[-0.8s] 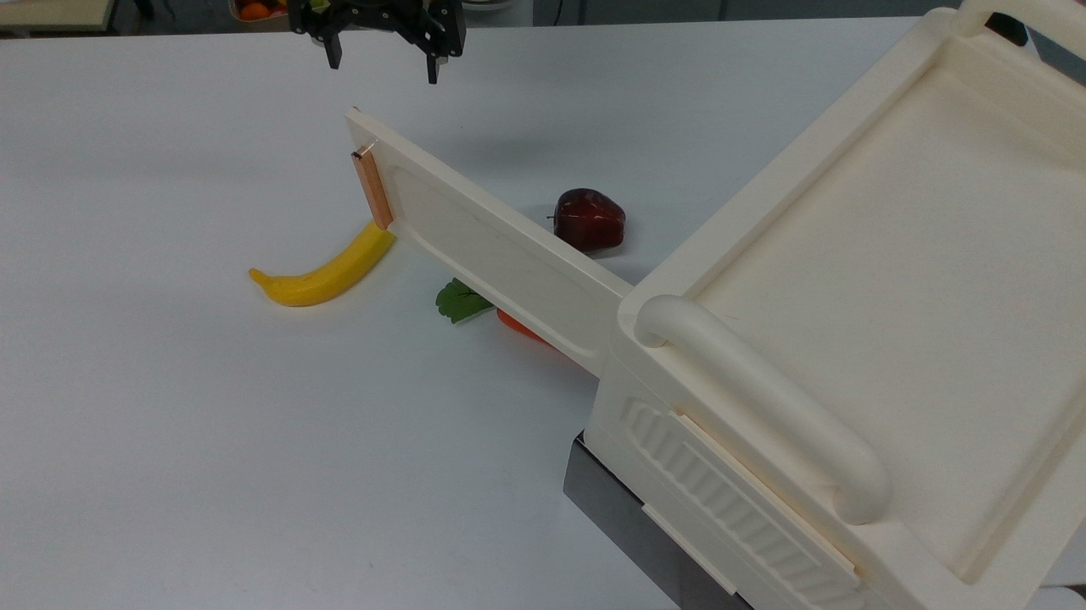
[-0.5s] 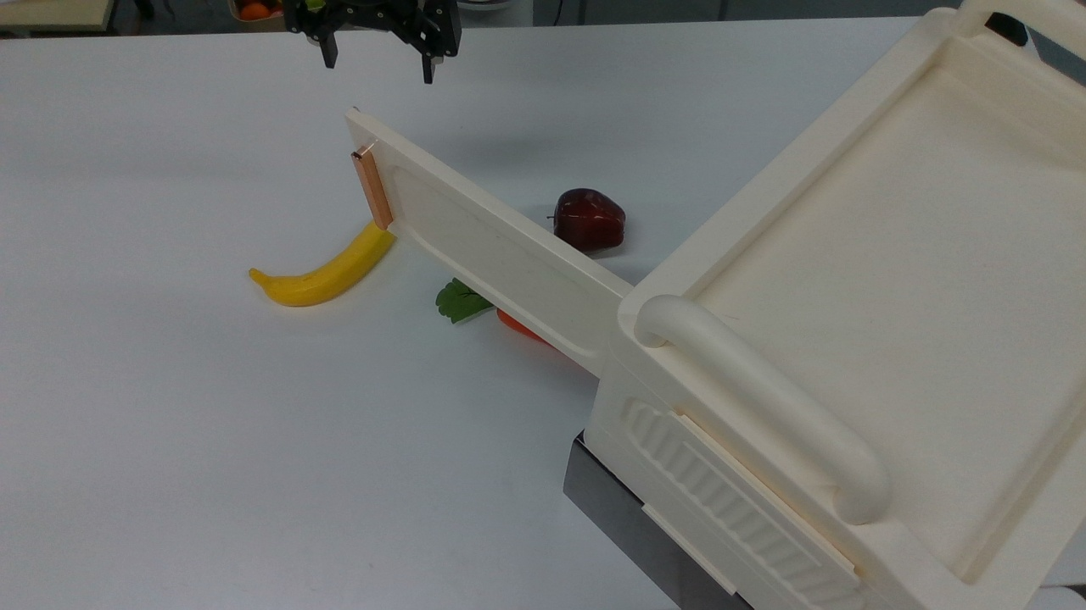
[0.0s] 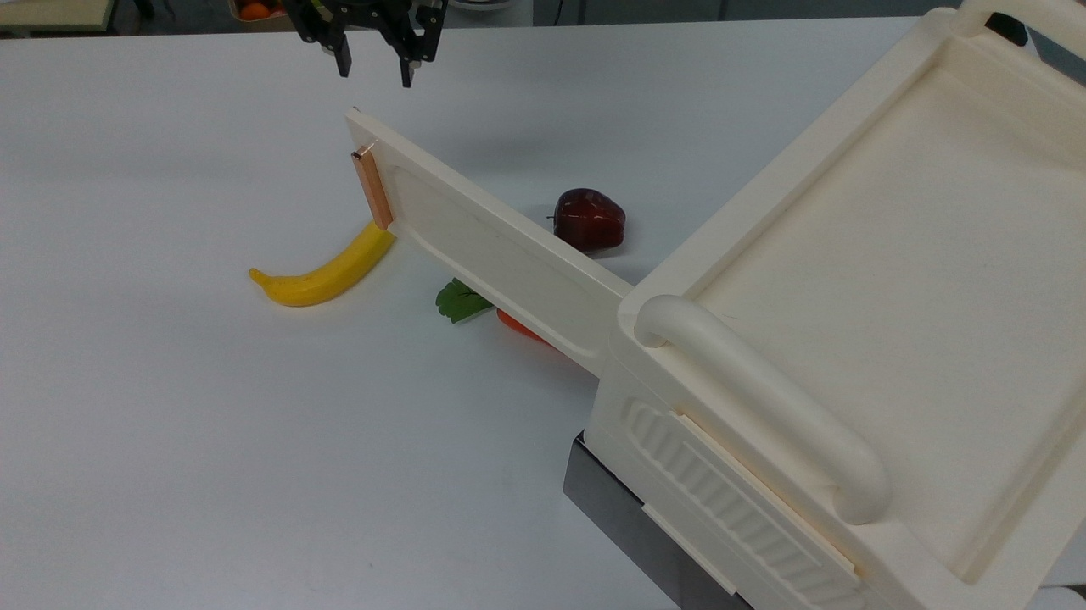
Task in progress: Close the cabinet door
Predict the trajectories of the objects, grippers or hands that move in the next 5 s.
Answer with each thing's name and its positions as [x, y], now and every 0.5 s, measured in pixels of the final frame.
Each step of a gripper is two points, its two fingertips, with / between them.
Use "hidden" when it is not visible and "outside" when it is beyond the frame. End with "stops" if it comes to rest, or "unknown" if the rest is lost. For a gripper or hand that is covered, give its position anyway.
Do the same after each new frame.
cream cabinet door: [487, 247] [487, 247] [487, 247] [487, 247] [489, 245] [510, 239] [587, 229] hidden hidden hidden hidden
gripper: [349, 71]/[409, 80] [375, 77]/[376, 77] [337, 43]/[338, 43] [302, 98]/[303, 98] [358, 232]/[359, 232] [464, 239]/[464, 239] [580, 224]/[581, 224] [698, 190]/[699, 190] [692, 195]/[693, 195] [481, 152]/[482, 152] [394, 73]/[395, 73]

